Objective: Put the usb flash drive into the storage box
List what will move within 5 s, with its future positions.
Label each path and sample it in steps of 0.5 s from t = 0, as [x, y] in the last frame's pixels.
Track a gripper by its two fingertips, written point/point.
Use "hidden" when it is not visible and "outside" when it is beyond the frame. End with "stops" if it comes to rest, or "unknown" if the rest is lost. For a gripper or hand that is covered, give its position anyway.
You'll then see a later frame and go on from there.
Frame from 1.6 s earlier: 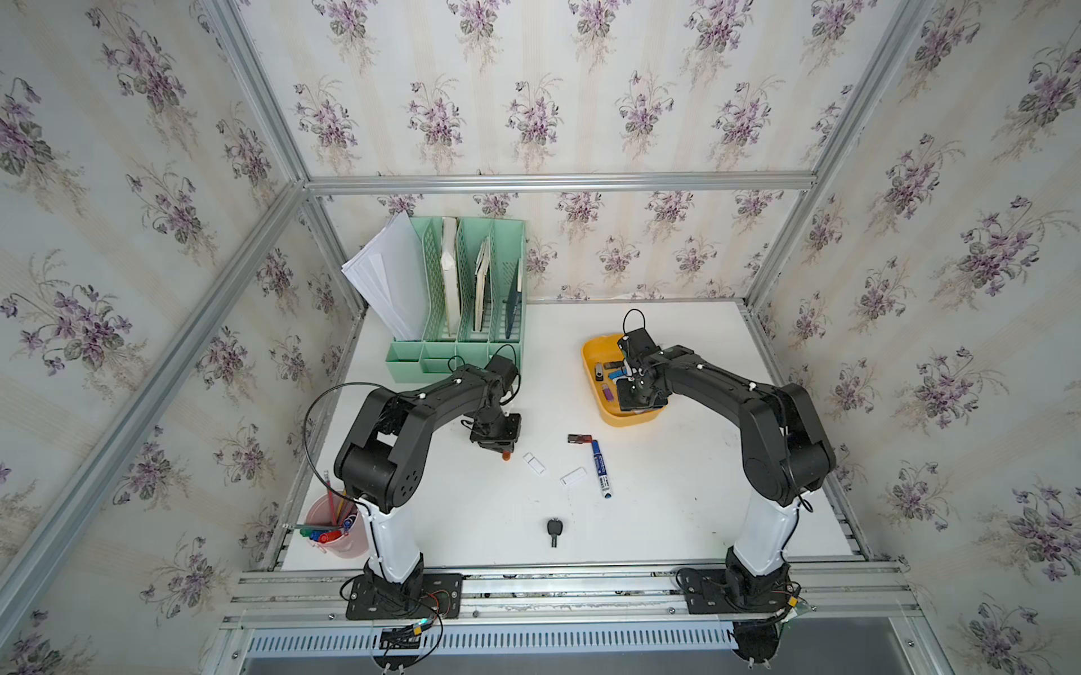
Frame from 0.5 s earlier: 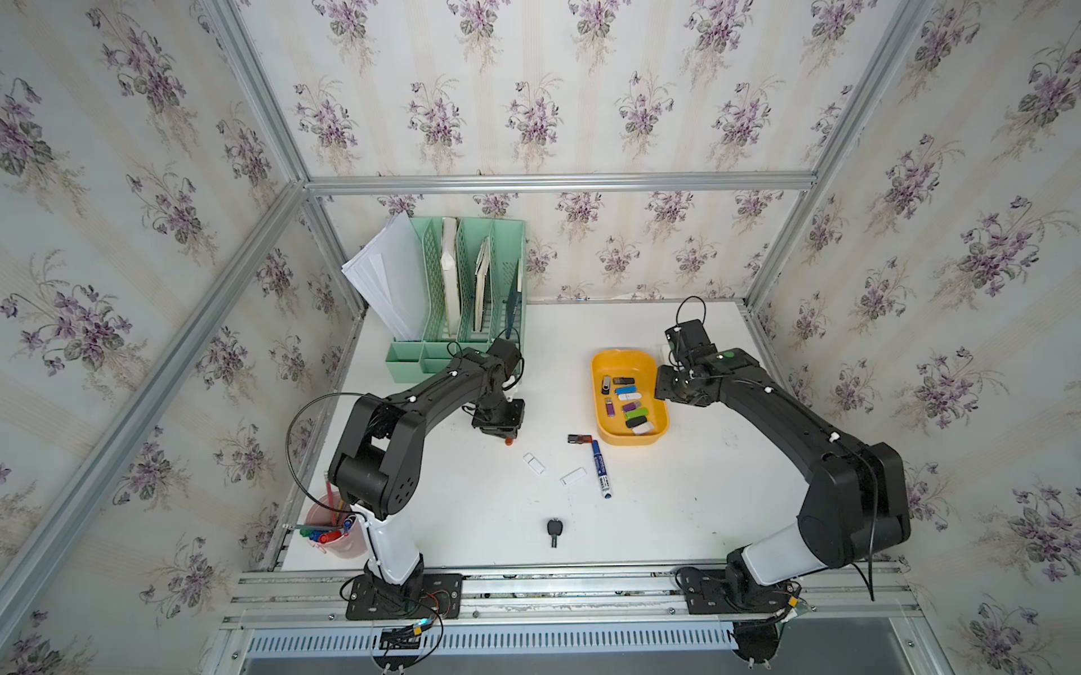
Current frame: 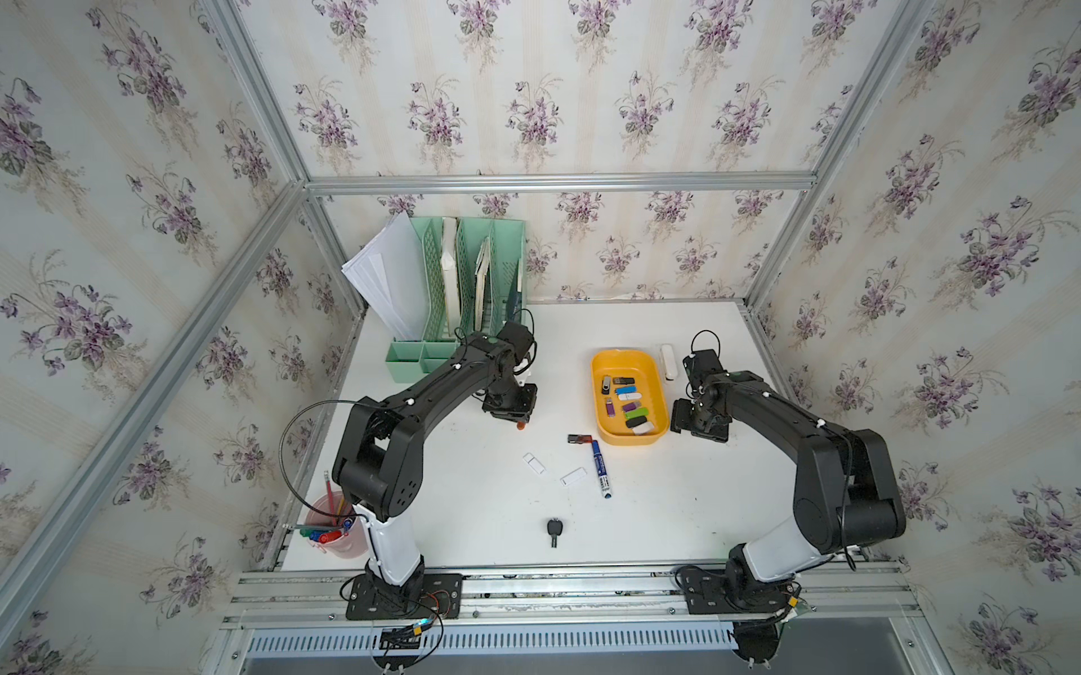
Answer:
orange-red usb flash drive: [520, 420] [533, 429] [546, 437] [559, 445] [559, 445] [559, 445] [559, 445] [559, 445] [559, 445] hidden hidden
robot's left gripper: [519, 419]/[529, 420] [543, 409]/[552, 410] [532, 431]/[554, 434] [523, 455]/[549, 458] [519, 461]/[544, 463] [521, 462]/[537, 464] [521, 463]/[531, 464] [512, 468]/[522, 468] stops
robot's right gripper: [677, 428]/[707, 434] [649, 434]/[678, 439] [653, 431]/[683, 436] [656, 432]/[686, 437] [646, 430]/[676, 434] [589, 455]/[618, 456] [584, 461]/[613, 463] [565, 472]/[594, 473] stops

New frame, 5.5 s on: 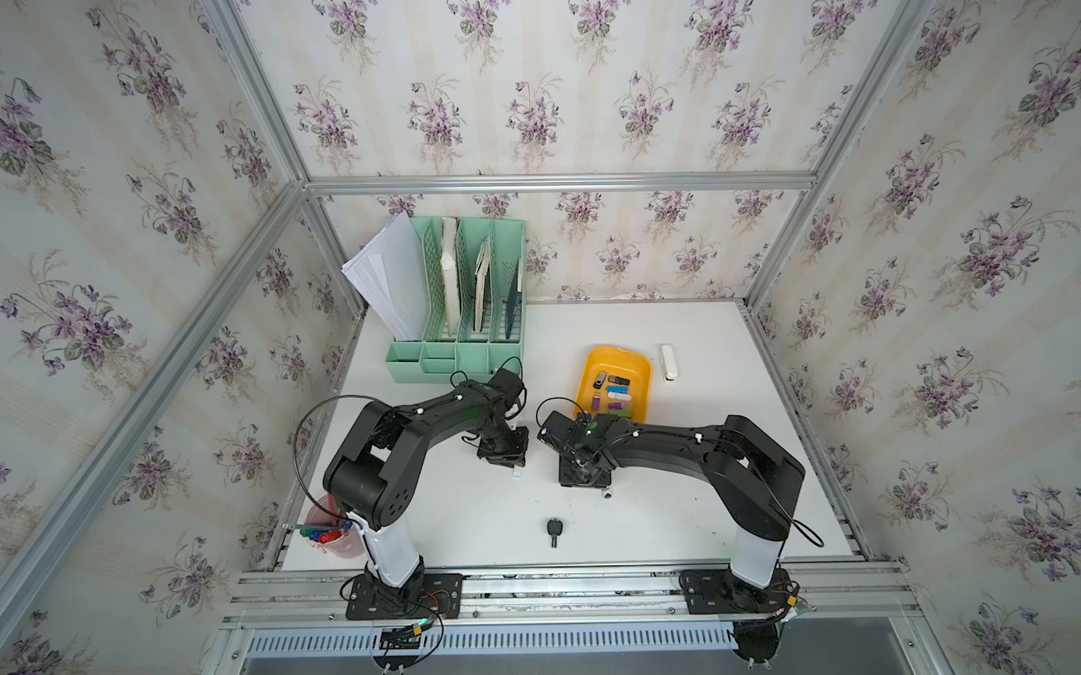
robot's right gripper: [568, 479]/[589, 481] [570, 481]/[586, 481] [567, 475]/[587, 476] [569, 471]/[588, 473] [574, 472]/[589, 472] [575, 473]/[584, 473] [569, 471]/[578, 471] [584, 435]/[593, 437] [617, 412]/[626, 414] [623, 399]/[631, 401] [607, 398]/[614, 400]

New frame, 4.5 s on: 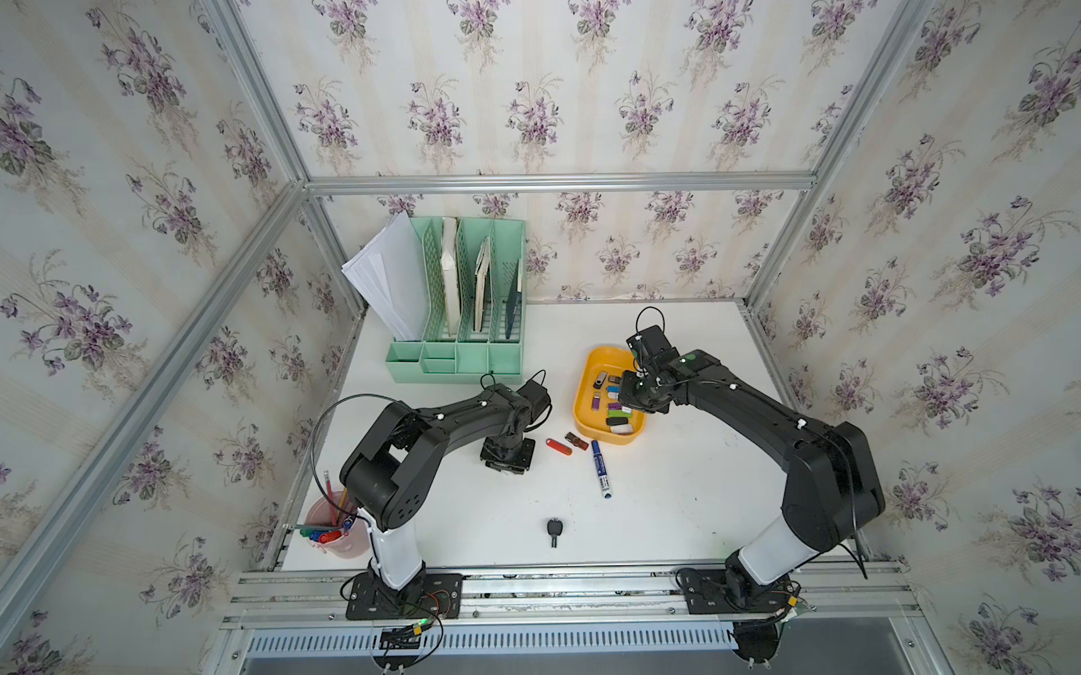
robot's left gripper: [499, 473]/[514, 476] [499, 470]/[515, 474] [499, 467]/[516, 472] [499, 467]/[516, 472] [500, 467]/[519, 473] [506, 469]/[519, 473] [510, 469]/[519, 472] [516, 446]/[525, 449] [528, 416]/[537, 419] [559, 392]/[569, 395] [553, 397]/[568, 402]
robot's right gripper: [622, 399]/[631, 402] [606, 398]/[613, 400] [593, 396]/[600, 398] [584, 400]/[591, 402] [582, 398]/[595, 402] [609, 370]/[626, 376] [634, 354]/[659, 362] [643, 357]/[668, 367] [649, 365]/[674, 375] [660, 370]/[684, 382] [655, 342]/[679, 354]

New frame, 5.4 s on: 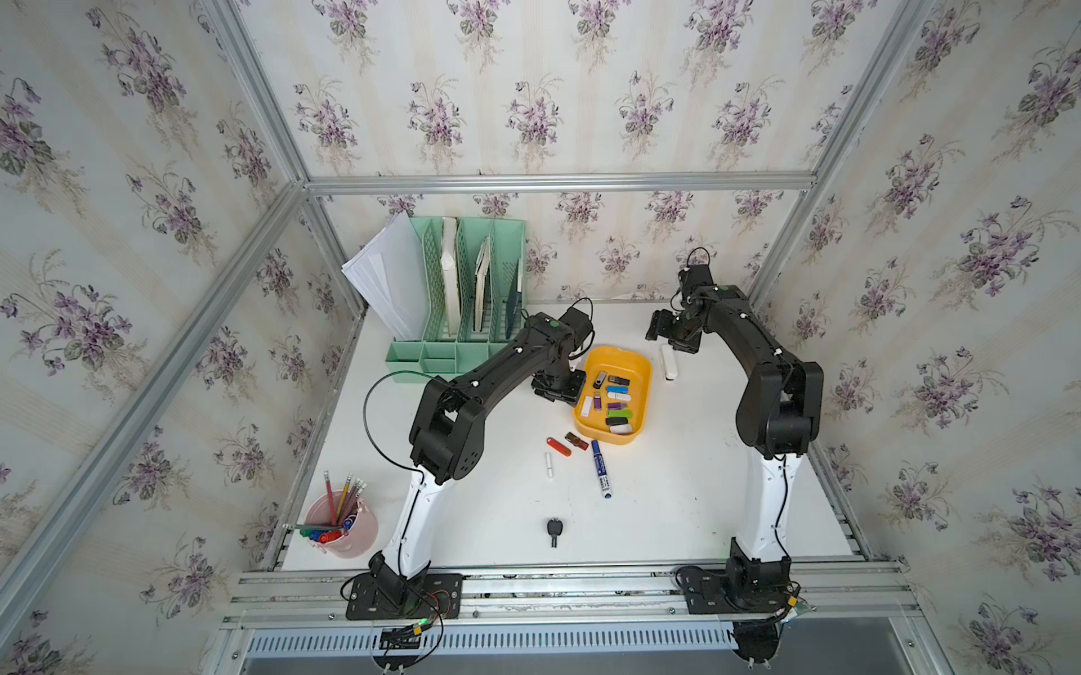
yellow storage box: [613, 393] [613, 393] [618, 397] [630, 408] [632, 414] [636, 418] [655, 415] [664, 415] stops
white usb flash drive: [586, 407] [586, 407] hidden [605, 411] [606, 413] [609, 414] [625, 410] hidden hidden hidden hidden
robot's left gripper: [555, 399]/[575, 404] [560, 409]/[583, 414] [563, 408]/[587, 414] [567, 403]/[590, 410] [551, 403]/[576, 410] [545, 420]/[571, 426] [576, 408]/[601, 413] [536, 426]/[562, 432] [527, 451]/[554, 456] [533, 462]/[555, 466] [542, 464]/[551, 466]
robot's right gripper: [647, 337]/[673, 346] [640, 384]/[670, 392] [648, 402]/[680, 411] [658, 433]/[692, 444] [663, 402]/[698, 413] [645, 409]/[680, 417] [647, 412]/[682, 421] [612, 414]/[643, 419] stops

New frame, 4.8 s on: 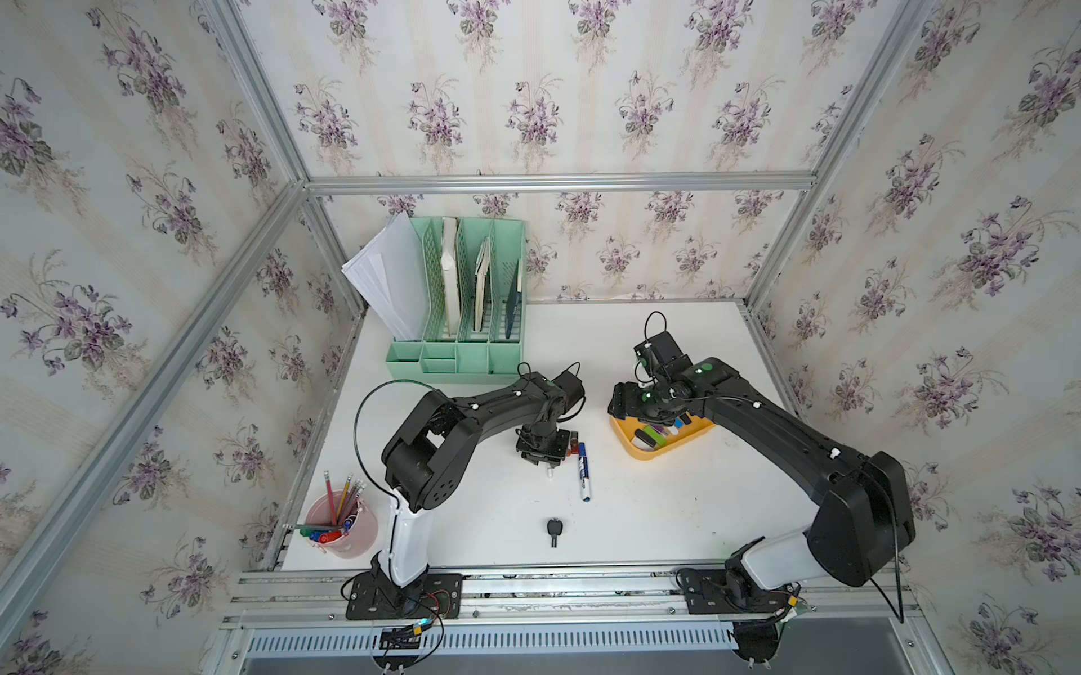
dark red usb flash drive: [574, 442] [574, 442] [574, 442] [574, 442] [574, 442] [576, 442] [579, 441] [594, 419] [625, 405] [638, 419] [629, 422]
white usb flash drive: [549, 464] [528, 465] [507, 465] [486, 466] [486, 466] [486, 466] [486, 466] [489, 464] [495, 457] [501, 450] [504, 448]
robot's left gripper: [538, 462]/[554, 466] [542, 465]/[548, 466] [522, 459]/[527, 459] [486, 464]/[492, 465] [486, 466]/[492, 466] [486, 467]/[492, 467] [487, 467]/[493, 468] [487, 468]/[493, 468] [497, 453]/[502, 454] stops
robot's right gripper: [609, 410]/[639, 416] [609, 411]/[639, 417] [588, 427]/[615, 429] [562, 426]/[584, 426] [565, 435]/[585, 434] [569, 440]/[586, 438] [573, 440]/[581, 438] [573, 418]/[581, 417] [642, 396]/[650, 397] [632, 420]/[640, 420] [623, 423]/[631, 424]

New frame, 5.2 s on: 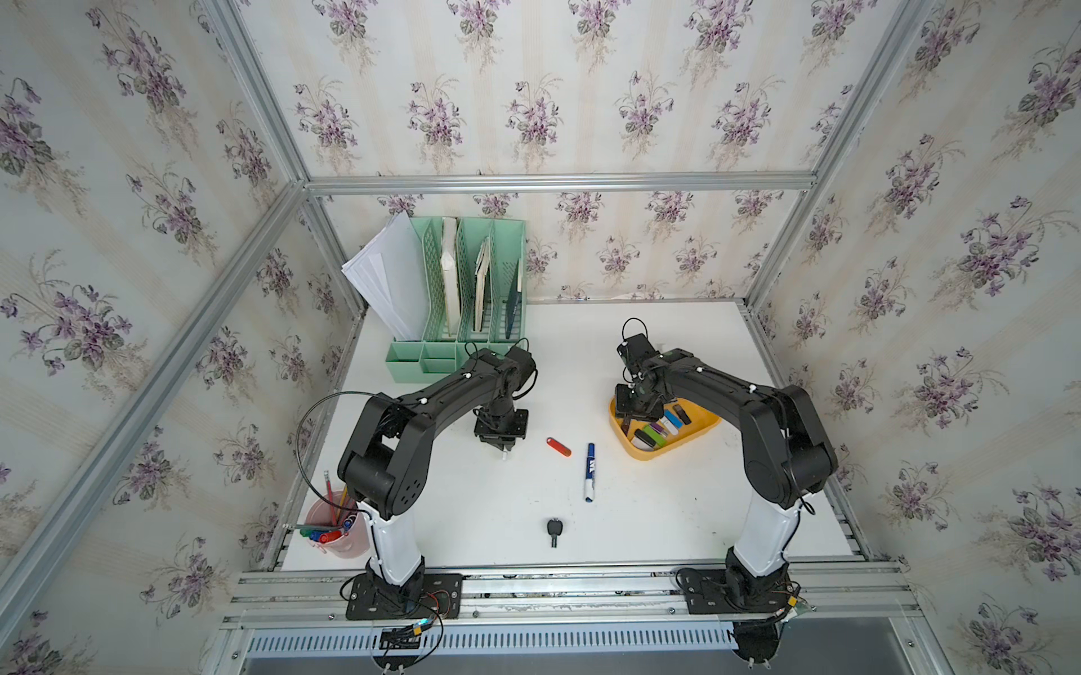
yellow storage box: [664, 415] [664, 415] [647, 439] stops
dark red usb flash drive: [625, 424] [625, 424] [609, 446] stops
white usb flash drive: [505, 447] [513, 444] [512, 445] [539, 435] [597, 433] [611, 451] stops
white usb flash drive: hidden [633, 408] hidden [615, 432] [615, 432] hidden hidden [615, 432] stops
robot's left gripper: [505, 448]/[510, 448] [513, 443]/[518, 444] [514, 444]/[519, 445] [533, 433]/[539, 434] [606, 428]/[611, 430] [614, 442]/[620, 445] [541, 420]/[568, 426] [525, 432]/[559, 436] [530, 437]/[566, 442] [535, 446]/[559, 449] [539, 450]/[552, 451]
robot's right gripper: [617, 415]/[636, 417] [641, 425]/[664, 427] [611, 466]/[634, 466] [619, 417]/[644, 423] [699, 406]/[727, 421] [701, 405]/[729, 420] [700, 408]/[728, 422] [698, 408]/[726, 421] [695, 410]/[724, 423] stops

